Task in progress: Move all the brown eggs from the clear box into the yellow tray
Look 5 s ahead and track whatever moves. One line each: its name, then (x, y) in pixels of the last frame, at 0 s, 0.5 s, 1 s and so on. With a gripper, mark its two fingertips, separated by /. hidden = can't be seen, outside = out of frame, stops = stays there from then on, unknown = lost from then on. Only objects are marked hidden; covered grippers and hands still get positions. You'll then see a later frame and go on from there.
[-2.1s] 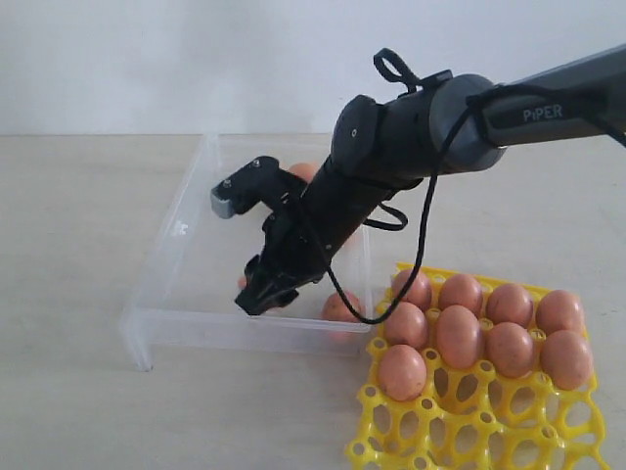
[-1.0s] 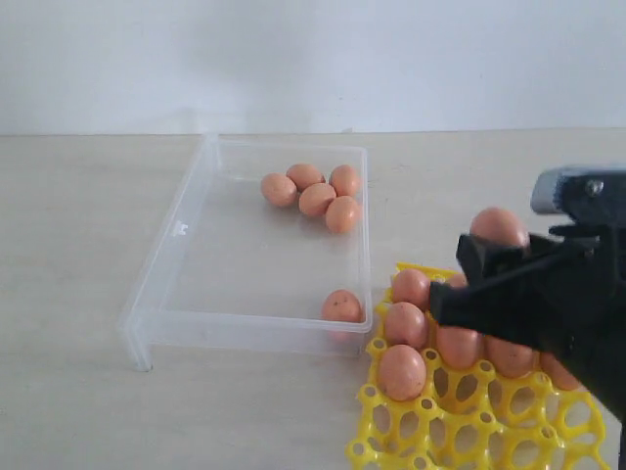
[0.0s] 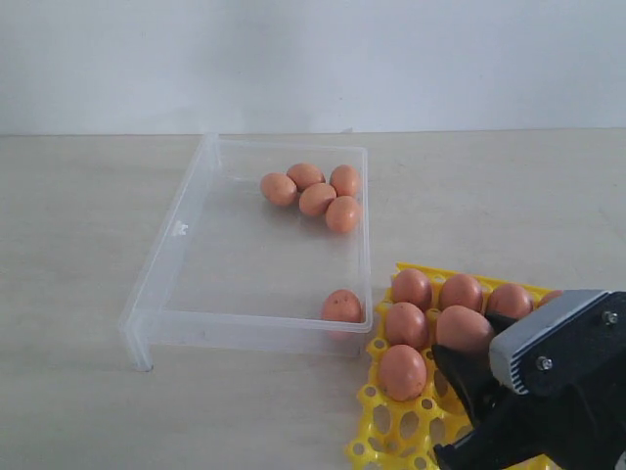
brown egg: (466, 334) (448, 361) (453, 367) (454, 376) (454, 384) stops
robot's right gripper: (439, 351)/(482, 322) (424, 380)/(465, 353) (432, 386)/(474, 360) (428, 389)/(477, 358) (420, 173)/(430, 171) (311, 39)/(313, 37) outside outside outside outside (428, 239)/(428, 239)

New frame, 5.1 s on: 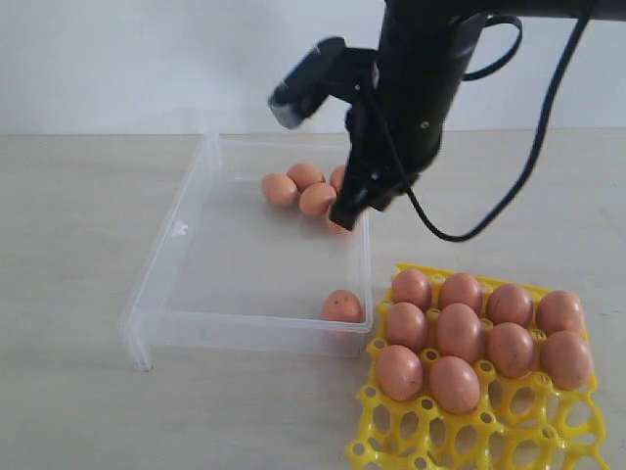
brown egg: (341, 310) (341, 310) (341, 310) (342, 312) (343, 316) (343, 319) (297, 246) (300, 210) (459, 272) (518, 346) (522, 359)
robot's right gripper: (383, 204)/(383, 204) (294, 225)/(322, 196) (267, 228)/(291, 197) (324, 297)/(362, 276) (318, 314)/(357, 295) (319, 330)/(357, 312) (303, 305)/(337, 292) (264, 209)/(304, 204) (445, 272)/(487, 262) (488, 368)/(530, 343) (501, 385)/(543, 362)

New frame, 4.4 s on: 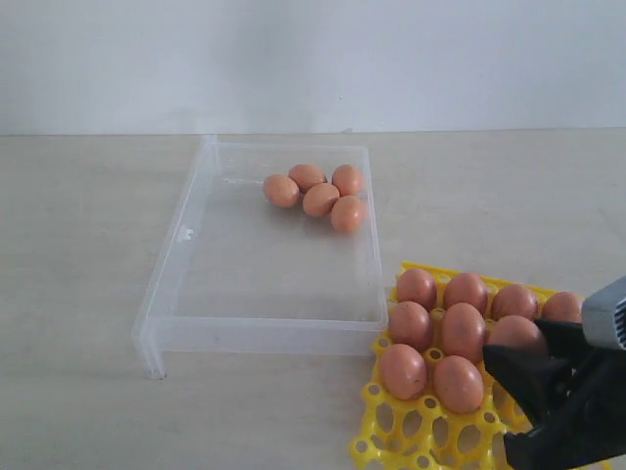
brown egg: (458, 384) (462, 388) (465, 392) stops
brown egg: (517, 344) (522, 356) (526, 369) (529, 381) (529, 393) (529, 404) stops
robot's right gripper: (491, 353)/(533, 329) (504, 356)/(547, 334) (505, 391)/(546, 369) (499, 387)/(553, 366) (478, 326)/(541, 307) (274, 246)/(275, 246) (427, 196)/(427, 196) (250, 192)/(259, 178) (261, 214)/(280, 187) (244, 200)/(270, 160) (241, 213)/(264, 175)

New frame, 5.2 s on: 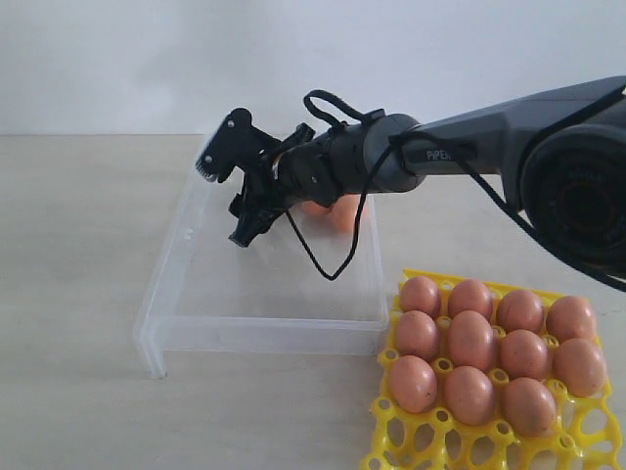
brown egg: hidden (279, 185) (281, 187) hidden hidden hidden (291, 209) (293, 207) (295, 209) (295, 212) (292, 214)
robot's right gripper: (240, 210)/(262, 172) (279, 191)/(310, 166) (272, 205)/(294, 169) (249, 204)/(268, 166) (242, 201)/(271, 171) (247, 218)/(277, 191) (250, 217)/(279, 188) (255, 205)/(295, 188) (277, 180)/(321, 175) (278, 186)/(319, 173) (272, 207)/(305, 182)

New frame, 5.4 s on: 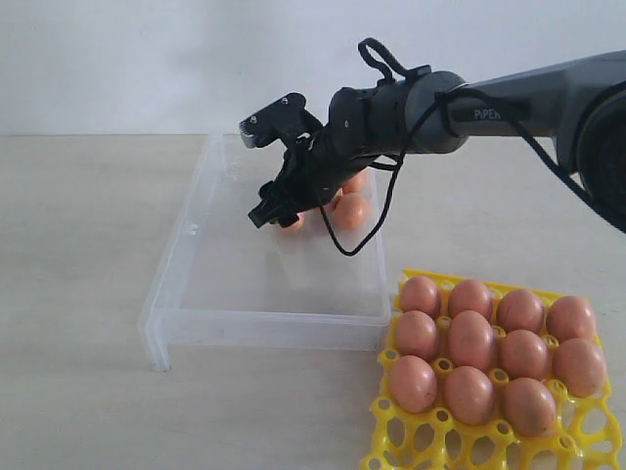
brown egg: (290, 215) (298, 215) (299, 221) hidden (593, 324) (604, 357) hidden hidden hidden (551, 316) (569, 349)
robot's right gripper: (270, 216)/(303, 192) (272, 226)/(303, 203) (276, 224)/(301, 209) (280, 175)/(315, 167) (557, 313)/(600, 320) (574, 350)/(622, 346) outside outside (580, 142)/(615, 139) (524, 312)/(555, 316) (541, 355)/(574, 340)

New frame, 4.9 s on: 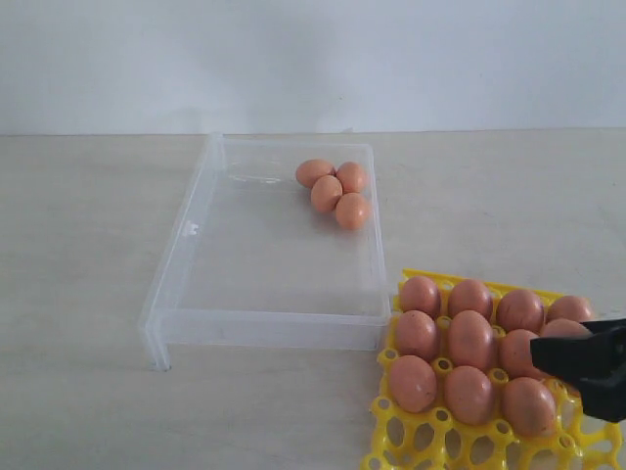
brown egg: (567, 347) (580, 364) (590, 381) (591, 398) (592, 415) (593, 421) stops
robot's right gripper: (540, 344)/(574, 331) (566, 390)/(600, 370) (563, 378)/(598, 361) (562, 373)/(598, 358) (552, 366)/(603, 349) (526, 307)/(527, 307) (548, 181)/(549, 181) (314, 231)/(314, 231) (258, 248)/(291, 220) (262, 275)/(288, 245) (286, 206)/(318, 195)

